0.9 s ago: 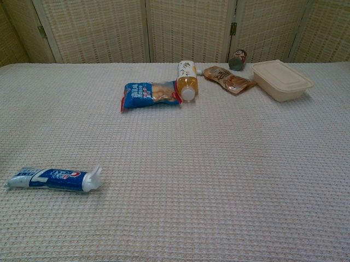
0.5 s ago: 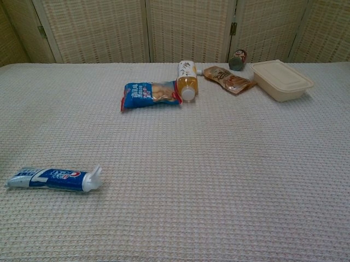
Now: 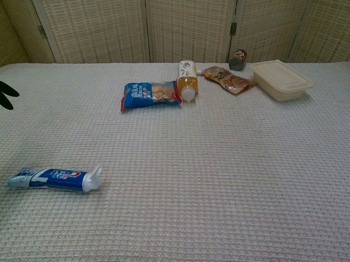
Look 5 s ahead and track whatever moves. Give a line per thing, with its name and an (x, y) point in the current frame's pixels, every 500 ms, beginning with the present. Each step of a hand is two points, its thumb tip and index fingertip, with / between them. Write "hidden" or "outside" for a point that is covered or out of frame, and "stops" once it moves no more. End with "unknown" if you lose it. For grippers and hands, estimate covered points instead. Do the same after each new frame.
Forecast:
blue and white toothpaste tube: (54, 179) (54, 179) (54, 179) (54, 179) (57, 176) (65, 152) (108, 116) (144, 105) (152, 112) (146, 108) (149, 94)
left robot hand: (0, 156)/(13, 109) (41, 180)/(73, 140) (41, 189)/(63, 164) (43, 186)/(59, 169) (46, 182)/(57, 169) (56, 160)/(62, 146) (96, 126)/(103, 108) (131, 115)/(137, 97) (138, 121)/(145, 103) (133, 118)/(139, 100) (135, 107)/(139, 87)
right robot hand: outside outside outside outside outside outside (349, 57)/(335, 17) (264, 85)/(228, 44) (221, 99)/(189, 61) (227, 110)/(196, 73) (229, 87)/(206, 57)

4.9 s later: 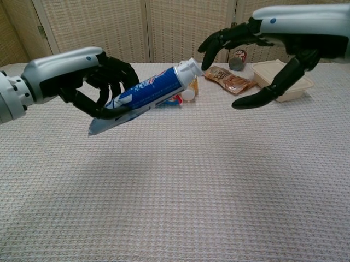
blue and white toothpaste tube: (145, 97) (167, 80) (179, 76) (178, 71) (174, 75) (171, 78) (170, 83) (159, 100) (141, 134) (140, 150) (144, 154)
left robot hand: (131, 109)/(136, 90) (150, 100)/(153, 77) (163, 98)/(167, 74) (162, 93)/(165, 69) (159, 95)/(162, 71) (157, 97)/(161, 73) (156, 99)/(161, 76) (147, 113)/(153, 92) (133, 140)/(140, 124) (120, 144)/(129, 128) outside
right robot hand: (232, 105)/(203, 69) (218, 13)/(215, 5) (172, 30)/(171, 15) (162, 39)/(152, 6) (159, 41)/(147, 9) (157, 43)/(142, 12) (163, 39)/(147, 12) (196, 13)/(186, 1) (259, 4)/(253, 0) (304, 18)/(290, 6) outside

